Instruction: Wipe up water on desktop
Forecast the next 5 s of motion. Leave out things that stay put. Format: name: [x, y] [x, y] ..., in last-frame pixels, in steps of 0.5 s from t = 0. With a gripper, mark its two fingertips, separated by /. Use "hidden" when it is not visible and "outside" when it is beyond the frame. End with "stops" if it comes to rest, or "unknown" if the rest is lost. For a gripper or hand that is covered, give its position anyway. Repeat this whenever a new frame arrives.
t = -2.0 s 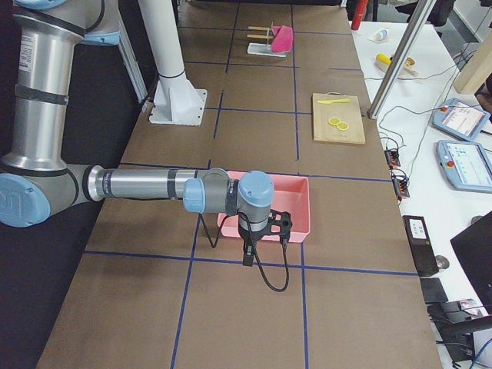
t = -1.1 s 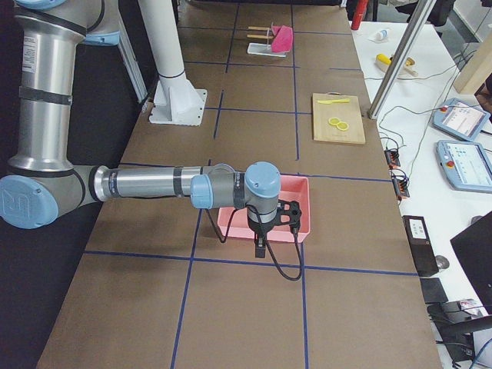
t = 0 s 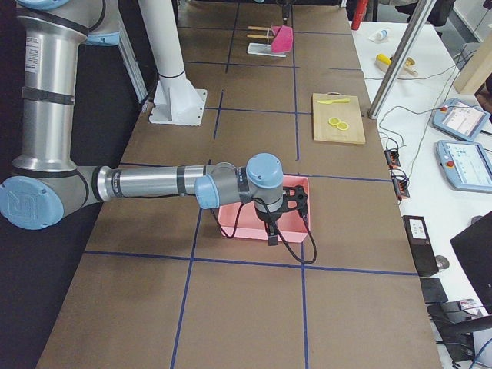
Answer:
pink cloth: [282, 39] [282, 39] [282, 39] [282, 38] [283, 37] [289, 36] [295, 40] [291, 50] [284, 57] hidden hidden
robot's left gripper: [287, 20]/[285, 26] [286, 26]/[286, 31] [286, 28]/[285, 32] [285, 31]/[285, 31] [285, 29]/[285, 30] [290, 27]/[290, 27] [298, 29]/[298, 29] [295, 43]/[295, 43] [288, 50]/[289, 50] [282, 54]/[282, 54] [278, 56]/[279, 56]
robot's right gripper: [270, 215]/[273, 240] [268, 216]/[272, 242] [267, 218]/[270, 243] [267, 218]/[270, 243] [267, 217]/[270, 243] [270, 212]/[274, 238] [282, 189]/[291, 212] [294, 146]/[309, 162] [291, 112]/[308, 123] [282, 83]/[298, 92] [273, 74]/[289, 82]

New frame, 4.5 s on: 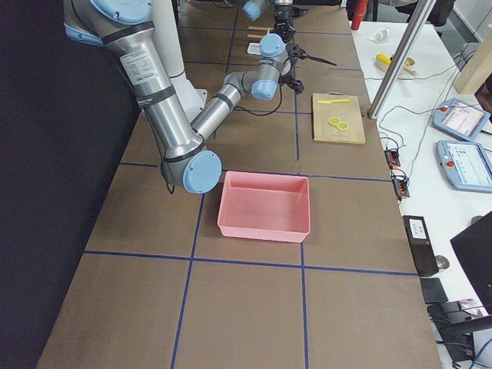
pink cloth: hidden hidden [278, 64] [277, 65] [277, 65] [276, 66] [276, 73] [275, 89] [275, 106] [274, 117] [272, 125]
robot's left gripper: [282, 54]/[282, 54] [278, 56]/[279, 56] [278, 56]/[278, 56] [277, 55]/[278, 55] [277, 55]/[278, 55] [277, 55]/[278, 55] [275, 54]/[282, 54] [278, 46]/[287, 46] [282, 36]/[285, 39] [288, 17]/[285, 22] outside/[284, 6]
robot's right gripper: [282, 84]/[298, 93] [274, 74]/[289, 82] [267, 72]/[283, 80] [266, 73]/[281, 80] [268, 75]/[277, 79] [272, 76]/[272, 77] [272, 77]/[272, 77] [275, 86]/[275, 86] [275, 96]/[275, 96] [273, 101]/[273, 101] [271, 110]/[271, 110]

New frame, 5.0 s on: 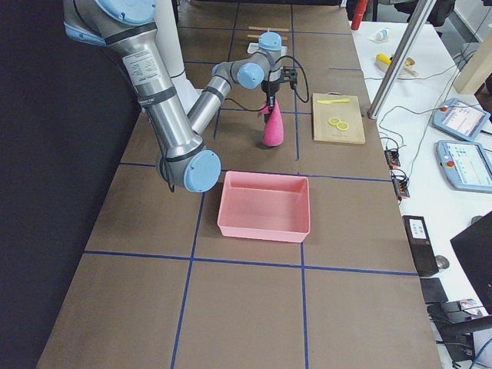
pink cloth: [272, 125] [270, 130] [269, 131] [268, 122] [267, 113] [266, 120] [266, 132] [265, 143] [268, 140] [271, 131] [275, 122]
robot's left gripper: outside/[283, 5] outside outside outside outside outside outside outside outside outside outside/[270, 0]
robot's right gripper: [271, 110]/[271, 110] [270, 112]/[270, 113] [257, 123]/[257, 123] [262, 107]/[262, 107] [265, 95]/[265, 95] [261, 119]/[261, 119] [255, 149]/[255, 149] [257, 160]/[257, 160] [261, 122]/[261, 123] [264, 106]/[264, 106] [271, 106]/[271, 106]

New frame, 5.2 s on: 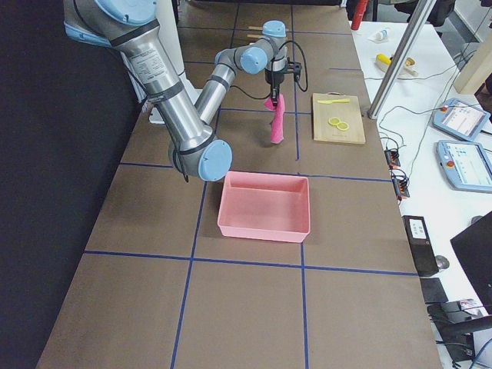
pink cloth: [276, 118] [279, 143] [280, 165] [278, 181] [273, 194] [266, 206] [264, 210] stops
robot's right gripper: [275, 105]/[275, 106] [277, 117]/[277, 117] [273, 153]/[273, 154] [270, 167]/[270, 167] [270, 167]/[271, 170] [269, 160]/[273, 179] [261, 192]/[266, 215] [241, 236]/[240, 263] stops

